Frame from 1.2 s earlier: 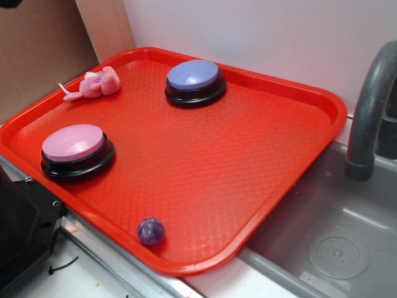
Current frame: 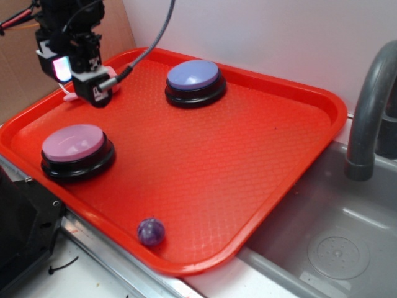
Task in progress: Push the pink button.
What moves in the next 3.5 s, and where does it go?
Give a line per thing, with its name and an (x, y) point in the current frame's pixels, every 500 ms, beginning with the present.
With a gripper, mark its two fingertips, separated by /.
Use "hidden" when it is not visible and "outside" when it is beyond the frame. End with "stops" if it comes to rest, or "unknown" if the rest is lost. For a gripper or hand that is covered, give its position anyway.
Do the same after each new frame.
pink button with black base: (78, 153) (78, 153) (74, 154) (70, 156) stops
robot's right gripper: (67, 83)/(98, 100) (67, 104)/(95, 122) (76, 122)/(103, 142) (79, 128)/(105, 148) (74, 128)/(100, 147) (75, 119)/(101, 139) (73, 107)/(100, 127) (69, 94)/(95, 114)

